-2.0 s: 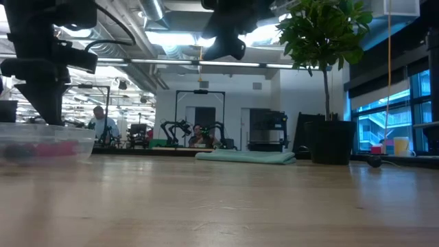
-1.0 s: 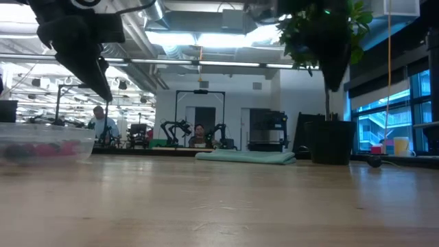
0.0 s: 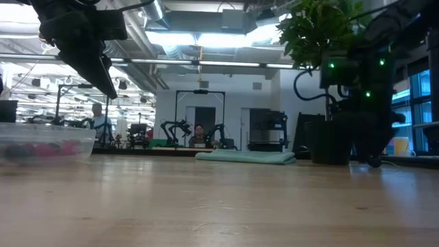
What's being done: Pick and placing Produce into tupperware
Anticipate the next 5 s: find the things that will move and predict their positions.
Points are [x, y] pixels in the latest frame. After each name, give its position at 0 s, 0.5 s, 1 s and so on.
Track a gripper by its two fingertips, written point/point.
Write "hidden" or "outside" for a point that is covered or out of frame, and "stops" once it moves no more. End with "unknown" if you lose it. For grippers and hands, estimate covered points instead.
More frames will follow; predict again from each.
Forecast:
small dark fruit with stem: [375, 161] [375, 161] [373, 160] [364, 150] [331, 124] [276, 84] [221, 43] [192, 38] stops
robot's left gripper: [115, 98]/[111, 94] [115, 98]/[111, 94] [115, 98]/[111, 94] [115, 98]/[111, 94] [114, 99]/[110, 95] [117, 97]/[111, 94] [139, 82]/[135, 79] [151, 69]/[150, 63] [164, 54]/[154, 51] [176, 36]/[162, 36] [197, 29]/[184, 38]
robot's right gripper: [362, 162]/[373, 158] [367, 168]/[378, 165] [378, 169]/[384, 167] [360, 155]/[366, 154] [335, 130]/[341, 131] [283, 77]/[287, 84] [212, 10]/[214, 21] [189, 39]/[192, 48] [188, 39]/[191, 48] [187, 33]/[190, 43] [187, 33]/[190, 42]

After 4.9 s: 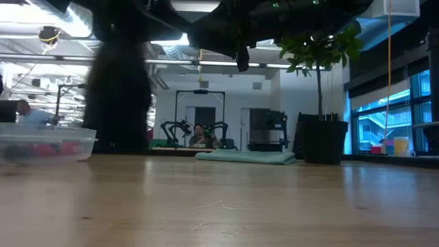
small dark fruit with stem: [190, 36] [191, 34] [191, 33] [191, 33] [191, 33] [192, 33] [195, 35] [179, 52] [104, 90] [11, 138] [12, 146]
robot's left gripper: [193, 31]/[180, 38] [205, 31]/[196, 43] [206, 31]/[198, 42] [205, 34]/[199, 43] [204, 31]/[199, 39] [203, 32]/[199, 38] [204, 31]/[200, 37] [198, 47]/[194, 52] [118, 91]/[116, 92] [20, 128]/[18, 130] [22, 130]/[20, 132]
robot's right gripper: [187, 33]/[190, 43] [187, 32]/[189, 42] [187, 32]/[189, 41] [187, 32]/[189, 42] [187, 31]/[189, 41] [187, 32]/[189, 41] [185, 28]/[191, 50] [198, 25]/[204, 48] [210, 39]/[216, 61] stops

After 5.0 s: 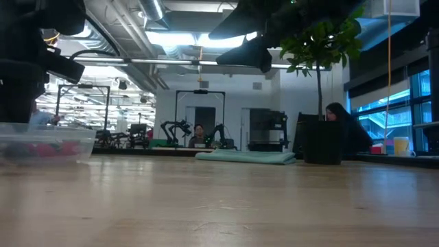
robot's left gripper: [22, 130]/[20, 132] [110, 67]/[109, 63] [132, 12]/[128, 4] [125, 42]/[127, 39] [126, 70]/[130, 69] [125, 70]/[129, 70] [118, 73]/[122, 72] stops
robot's right gripper: [211, 41]/[217, 63] [225, 10]/[226, 34] [276, 21]/[274, 36] [302, 54]/[304, 62] [316, 68]/[320, 74] [326, 72]/[331, 78] [332, 69]/[337, 74] [332, 81]/[336, 90] stops

